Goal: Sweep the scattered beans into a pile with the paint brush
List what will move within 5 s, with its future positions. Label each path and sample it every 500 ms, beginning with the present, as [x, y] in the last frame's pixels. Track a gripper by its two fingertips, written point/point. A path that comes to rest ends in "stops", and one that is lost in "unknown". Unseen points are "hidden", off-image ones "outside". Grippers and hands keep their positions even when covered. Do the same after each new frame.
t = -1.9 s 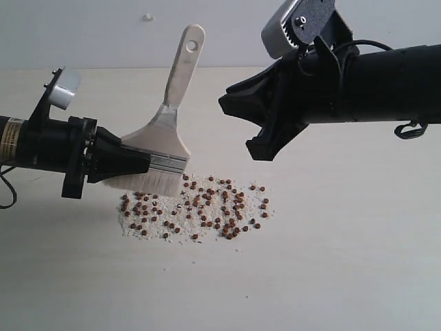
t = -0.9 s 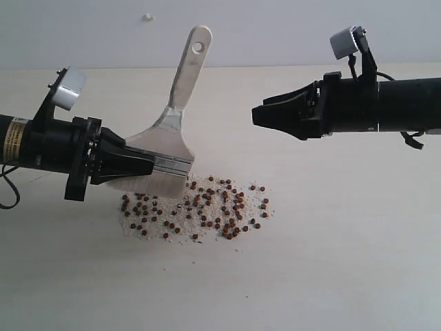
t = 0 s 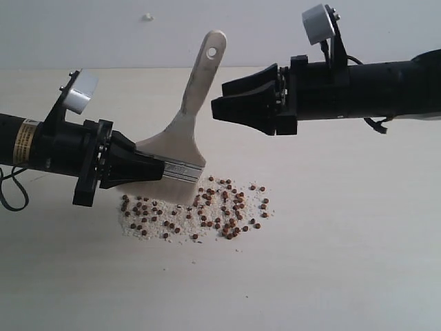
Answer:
wooden paint brush: [176, 137] [177, 137] [180, 132] [180, 132] [183, 130] [184, 127] [183, 126] [182, 125] [183, 121] [188, 116] [185, 92]
robot's left gripper: [198, 187]/[197, 196] [200, 187]/[199, 196] [204, 182]/[204, 191] [204, 182]/[204, 191] [204, 181]/[204, 190] [206, 175]/[205, 183] [206, 175]/[205, 183] [206, 173]/[205, 182] [206, 172]/[206, 180] [206, 156]/[207, 185] [196, 118]/[199, 129]
robot's right gripper: [211, 112]/[221, 95] [194, 111]/[207, 92] [176, 95]/[189, 73] [173, 96]/[186, 76] [195, 102]/[203, 87] [197, 91]/[205, 77] [190, 87]/[199, 76] [189, 77]/[194, 71] [186, 75]/[189, 71] [189, 69]/[191, 67] [193, 17]/[199, 16]

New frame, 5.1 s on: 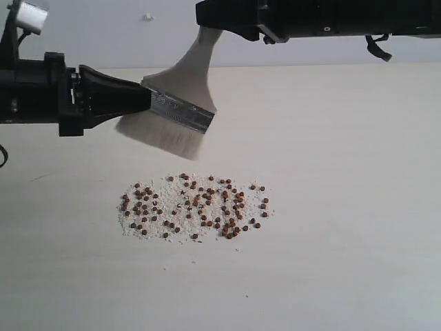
wooden paint brush: [183, 86] [331, 95] [363, 109] [398, 126] [420, 132] [389, 111] [343, 122] [321, 151] [299, 170] [256, 164] [231, 161]
brown beans and white grains: [195, 208] [195, 208] [195, 208] [195, 208] [195, 208] [195, 208] [195, 208] [195, 208] [195, 208] [188, 208] [180, 209]
robot's left gripper: [190, 117]/[193, 124] [103, 151]/[103, 152] outside outside outside stops
robot's right gripper: [203, 15]/[217, 13] [329, 15]/[337, 14] [385, 36]/[395, 36] [431, 46]/outside outside outside [361, 65]/[369, 66] [322, 86]/[333, 85] [302, 118]/[311, 118] [258, 111]/[267, 111] [228, 107]/[236, 108]

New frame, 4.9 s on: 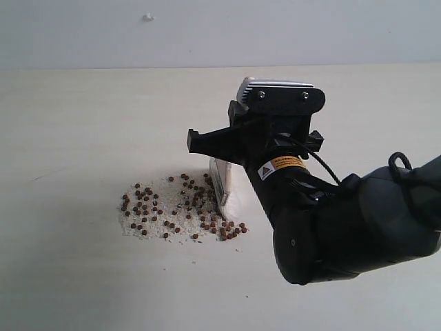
wooden paint brush: [231, 162] [232, 154] [248, 143] [268, 159] [264, 194] [258, 187] [234, 191] [209, 193] [195, 178] [206, 151] [215, 142]
brown beans and white grains: [180, 209] [179, 209] [179, 208] [179, 208] [179, 208] [178, 208] [173, 209] [168, 210] stops
robot's right gripper: [232, 108]/[241, 108] [227, 105]/[236, 105] [241, 87]/[250, 87] [280, 103]/[290, 103] [270, 137]/[280, 137] [271, 114]/[282, 114] [273, 144]/[284, 144] [208, 131]/[218, 131] [203, 125]/[213, 125] [196, 93]/[207, 92] [226, 68]/[236, 67]

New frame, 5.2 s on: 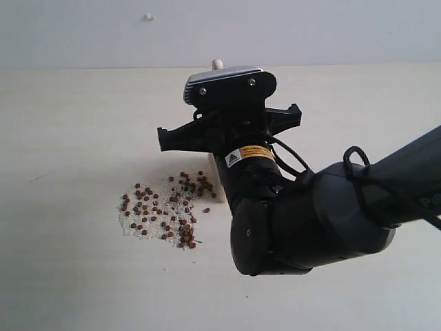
wooden paint brush: [216, 144] [210, 148] [186, 151] [164, 149] [127, 156] [119, 183] [145, 174] [146, 143] [146, 147] [160, 148] [163, 124]
robot's right gripper: [210, 91]/[219, 89] [198, 99]/[207, 97] [183, 101]/[192, 100] [191, 73]/[200, 71] [129, 96]/[139, 97] [125, 126]/[135, 126] [159, 121]/[169, 120] [150, 76]/[161, 77] [162, 96]/[171, 99] [186, 101]/[195, 103] [165, 73]/[174, 75]

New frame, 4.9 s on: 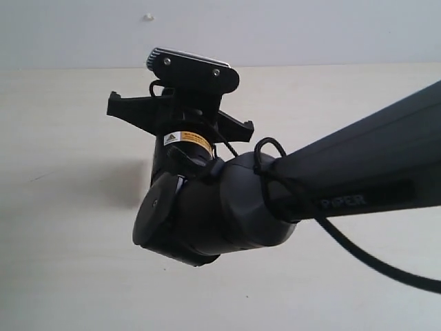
wooden paint brush: [160, 134] [177, 84] [182, 94] [186, 103] [184, 120] [180, 139] [188, 112] [196, 134] [172, 189] [158, 203] [165, 190]
robot's right gripper: [180, 84]/[189, 86] [162, 26]/[172, 25] [183, 24]/[188, 20] [176, 55]/[179, 51] [173, 80]/[174, 76] [162, 100]/[164, 96] [172, 74]/[173, 70] [185, 60]/[187, 56] [154, 133]/[156, 128] [134, 170]/[137, 164] [140, 140]/[143, 134]

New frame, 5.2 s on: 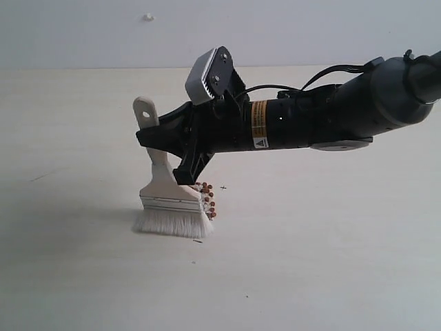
wooden paint brush: [167, 185] [157, 165] [149, 135] [151, 157] [159, 163] [161, 162] [164, 162] [166, 155] [167, 149] [186, 146] [232, 150]
robot's right gripper: [140, 138]/[144, 133] [130, 112]/[134, 106] [155, 71]/[163, 72] [168, 107]/[176, 109] [184, 107]/[192, 110] [178, 95]/[186, 98] [184, 111]/[192, 114] [190, 114]/[199, 116] [185, 104]/[194, 106] [187, 79]/[196, 82] [242, 90]/[252, 91]

